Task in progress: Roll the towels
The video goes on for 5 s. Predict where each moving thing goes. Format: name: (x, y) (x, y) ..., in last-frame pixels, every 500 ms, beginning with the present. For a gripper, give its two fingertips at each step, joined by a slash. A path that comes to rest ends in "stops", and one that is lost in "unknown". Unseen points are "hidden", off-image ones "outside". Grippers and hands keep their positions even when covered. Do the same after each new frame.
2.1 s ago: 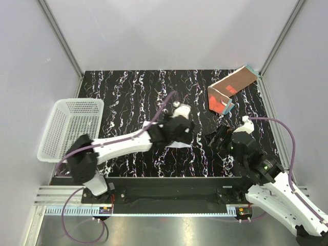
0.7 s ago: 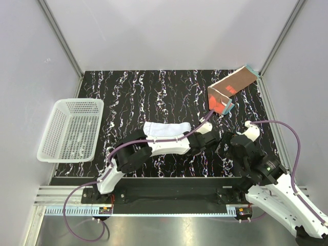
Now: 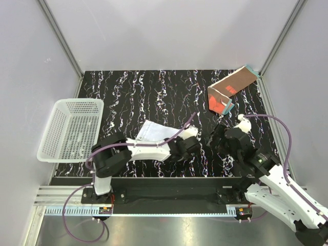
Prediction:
white towel: (161, 139) (155, 141) (155, 141) (156, 140) (157, 140) (158, 141) (157, 141) (155, 142) stops
robot's left gripper: (182, 151)/(182, 151) (174, 157)/(174, 157) (174, 157)/(174, 157) (171, 154)/(171, 154) (168, 155)/(168, 155) (166, 157)/(166, 157) (164, 157)/(164, 157) (160, 160)/(161, 160) stops
robot's right gripper: (206, 137)/(222, 144) (189, 134)/(200, 141) (177, 143)/(185, 147) (179, 146)/(183, 147) (184, 145)/(187, 146) (191, 142)/(196, 143) (185, 138)/(190, 139) (176, 143)/(179, 143) (171, 150)/(173, 150) (171, 152)/(176, 153) (167, 147)/(171, 148)

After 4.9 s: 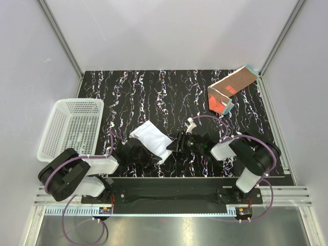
white towel: (153, 142) (152, 142) (154, 143) (155, 144) (155, 145) (155, 145) (157, 141) (159, 140) (161, 144) (162, 146) (161, 147)
robot's left gripper: (161, 159)/(161, 159) (160, 159)/(160, 159) (158, 158)/(165, 156) (165, 153)/(174, 157) (170, 157)/(178, 162) (169, 158)/(176, 163) (169, 154)/(169, 154) (171, 154)/(171, 154) (171, 157)/(171, 157) stops
robot's right gripper: (167, 148)/(172, 148) (168, 148)/(169, 148) (171, 148)/(171, 148) (174, 151)/(175, 151) (175, 152)/(176, 152) (175, 152)/(176, 152) (175, 150)/(176, 150) (175, 141)/(189, 142) (186, 130)/(199, 133) (178, 150)/(188, 154) (173, 151)/(178, 153)

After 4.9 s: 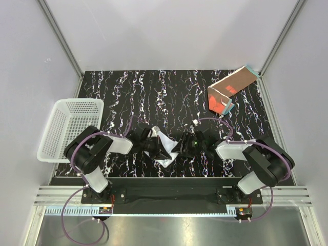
white towel: (161, 147) (161, 148) (169, 149) (170, 152) (170, 151) (169, 151) (169, 152) (168, 153) (168, 155) (168, 156) (166, 158)
robot's left gripper: (171, 158)/(171, 158) (170, 159)/(171, 158) (163, 152)/(171, 153) (171, 159)/(179, 164) (178, 164)/(185, 170) (181, 167)/(181, 168) (178, 170)/(178, 170) (175, 168)/(176, 168) (174, 167)/(174, 167) (177, 168)/(177, 168) (177, 167)/(177, 167)
robot's right gripper: (172, 151)/(178, 154) (175, 152)/(176, 153) (184, 153)/(185, 154) (186, 155)/(187, 155) (187, 156)/(188, 156) (187, 156)/(188, 156) (184, 155)/(194, 156) (195, 149)/(206, 151) (189, 143)/(199, 145) (185, 154)/(191, 158) (181, 156)/(184, 158)

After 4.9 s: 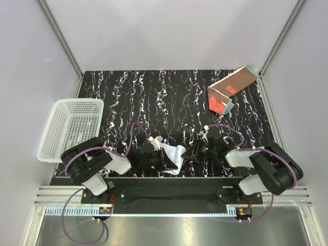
white towel: (166, 158) (165, 159) (164, 161) (172, 157) (179, 156) (178, 155) (177, 155) (177, 154) (174, 154) (170, 154) (168, 155)
robot's left gripper: (177, 167)/(177, 167) (177, 167)/(177, 167) (178, 168)/(178, 168) (177, 158)/(179, 159) (173, 159)/(181, 163) (189, 163)/(197, 172) (189, 166)/(195, 173) (188, 169)/(188, 169) (180, 168)/(181, 168) (174, 163)/(175, 163) (173, 164)/(173, 164)
robot's right gripper: (182, 156)/(185, 158) (179, 155)/(185, 158) (178, 157)/(179, 158) (187, 156)/(189, 156) (197, 157)/(198, 158) (196, 158)/(198, 158) (196, 159)/(198, 159) (194, 159)/(202, 160) (197, 140)/(211, 145) (194, 144)/(205, 150) (186, 153)/(193, 158)

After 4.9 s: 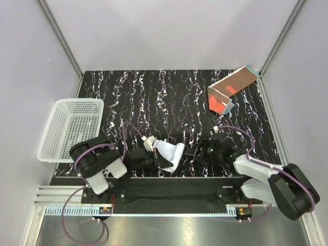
white towel: (168, 155) (168, 156) (172, 152) (180, 154) (183, 153) (183, 152) (182, 152) (180, 152) (178, 152) (177, 153) (183, 152)
robot's left gripper: (173, 164)/(173, 164) (172, 165)/(172, 165) (172, 162)/(176, 162) (179, 150)/(187, 155) (184, 157)/(194, 164) (189, 164)/(189, 164) (183, 164)/(183, 164) (178, 162)/(179, 162) (178, 162)/(178, 162) (178, 163)/(178, 163) (177, 161)/(184, 162)
robot's right gripper: (186, 153)/(193, 158) (175, 154)/(178, 156) (184, 148)/(186, 149) (194, 152)/(196, 153) (194, 153)/(196, 153) (194, 153)/(196, 153) (195, 142)/(207, 147) (190, 151)/(198, 156) (186, 150)/(192, 154) (184, 151)/(186, 153) (188, 151)/(189, 152)

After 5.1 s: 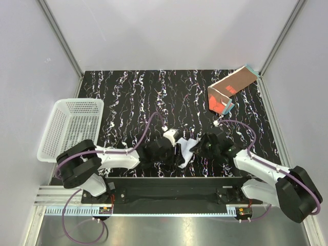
robot's left gripper: (177, 159)/(185, 161) (183, 157)/(192, 163) (188, 162)/(197, 170) (188, 165)/(191, 167) (188, 165)/(190, 167) (184, 163)/(186, 164) (182, 162)/(183, 162) (182, 162)/(183, 162) (179, 161)/(183, 162) (179, 159)/(187, 164) (180, 158)/(188, 166)
robot's right gripper: (191, 150)/(192, 151) (197, 156)/(198, 156) (197, 156)/(198, 157) (197, 156)/(197, 156) (195, 144)/(208, 149) (191, 147)/(202, 153) (188, 149)/(196, 155) (188, 152)/(192, 155) (191, 154)/(193, 155) (194, 155)/(196, 156) (195, 155)/(196, 156)

